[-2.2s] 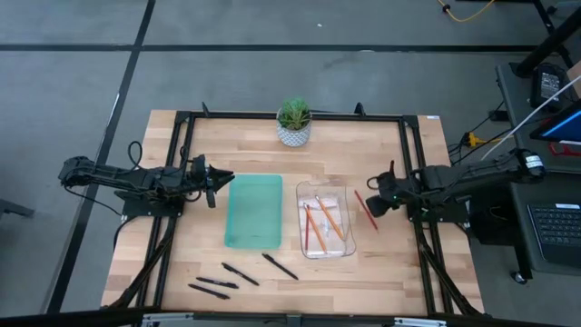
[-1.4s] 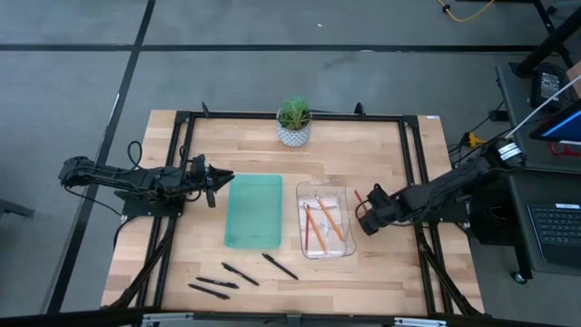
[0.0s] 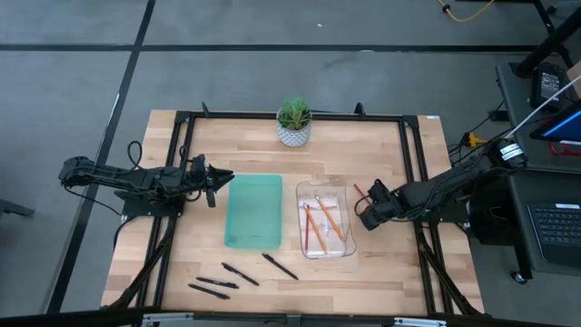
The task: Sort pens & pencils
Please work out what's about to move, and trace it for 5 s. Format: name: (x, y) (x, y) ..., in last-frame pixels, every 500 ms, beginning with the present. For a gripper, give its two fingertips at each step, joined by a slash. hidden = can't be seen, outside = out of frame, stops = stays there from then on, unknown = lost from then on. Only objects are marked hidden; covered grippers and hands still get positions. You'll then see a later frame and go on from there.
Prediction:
robot's right gripper: (375, 210)/(375, 210) (374, 202)/(375, 202) (363, 208)/(367, 203) (364, 223)/(370, 212) (365, 224)/(372, 214) (371, 218)/(372, 217) (377, 212)/(378, 212) (378, 196)/(378, 196) (378, 201)/(380, 200) (370, 220)/(378, 211) (370, 221)/(378, 214)

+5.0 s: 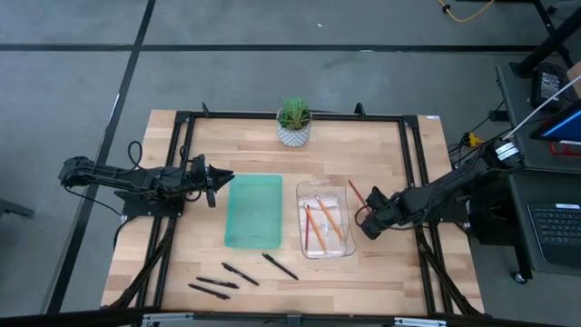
red pencil: (362, 199) (361, 200) (360, 198) (357, 187) (352, 178) (339, 178) (332, 187) (328, 198) (324, 207) (325, 214) (326, 216)
robot's right gripper: (370, 221)/(378, 214) (371, 218)/(375, 215) (373, 218)/(374, 217) (373, 210)/(374, 210) (363, 196)/(363, 195) (351, 199)/(351, 198) (349, 207)/(349, 206) (345, 215)/(346, 215) (338, 230)/(339, 229) (337, 233)/(341, 228) (339, 235)/(339, 228)

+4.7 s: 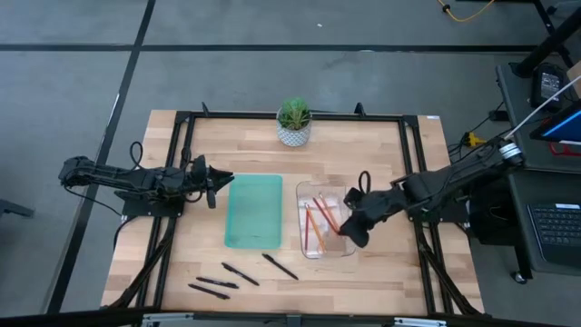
robot's left gripper: (234, 174)/(235, 177) (234, 174)/(235, 177) (234, 174)/(235, 177) (234, 174)/(235, 177) (234, 174)/(235, 177) (234, 175)/(235, 178) (235, 171)/(235, 175) (259, 199)/(259, 203) (276, 249)/(276, 254) (277, 281)/(279, 285) (280, 283)/(283, 293)
robot's right gripper: (338, 235)/(341, 230) (353, 214)/(351, 206) (380, 189)/(378, 181) (368, 183)/(367, 176) (368, 187)/(367, 179) (364, 183)/(364, 176) (364, 184)/(364, 177) stops

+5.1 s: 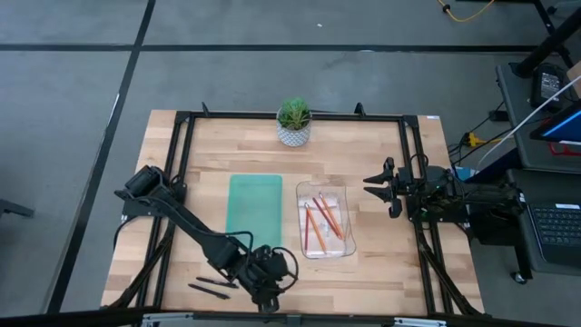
black pen: (280, 266) (280, 266) (280, 266) (280, 266) hidden hidden hidden hidden hidden (252, 211) (251, 210)
robot's left gripper: (284, 280)/(285, 290) (290, 270)/(289, 280) (288, 269)/(286, 279) (287, 270)/(285, 279) (286, 271)/(285, 275) (289, 267)/(289, 268) (285, 268)/(285, 269) (269, 227)/(269, 228) (254, 198)/(255, 198) (258, 204)/(259, 205) (255, 202)/(262, 204)

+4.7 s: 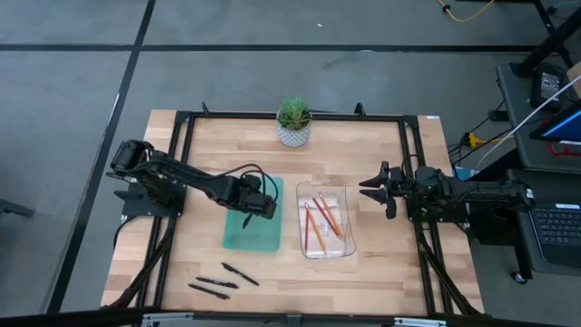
robot's left gripper: (258, 204)/(259, 205) (256, 203)/(263, 206) (275, 205)/(281, 210) (269, 236)/(271, 245) (263, 271)/(264, 280) (253, 283)/(254, 292) (249, 275)/(249, 284) (248, 275)/(248, 283) (250, 277)/(250, 279) (253, 271)/(253, 272) (262, 266)/(262, 267)

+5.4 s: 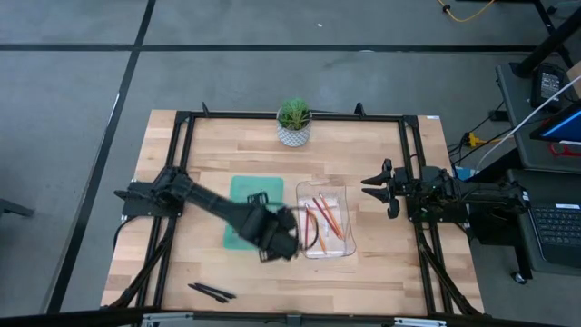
black pen: hidden (257, 203) (257, 209) (258, 216) (258, 223) hidden (258, 223) stops
robot's left gripper: (270, 223)/(270, 224) (273, 195)/(274, 196) (262, 206)/(263, 206) (263, 208)/(267, 211) (264, 210)/(270, 215) (251, 229)/(258, 234) (245, 252)/(252, 258) (235, 286)/(240, 293) (226, 290)/(230, 298) (226, 290)/(229, 298) (232, 288)/(234, 296)

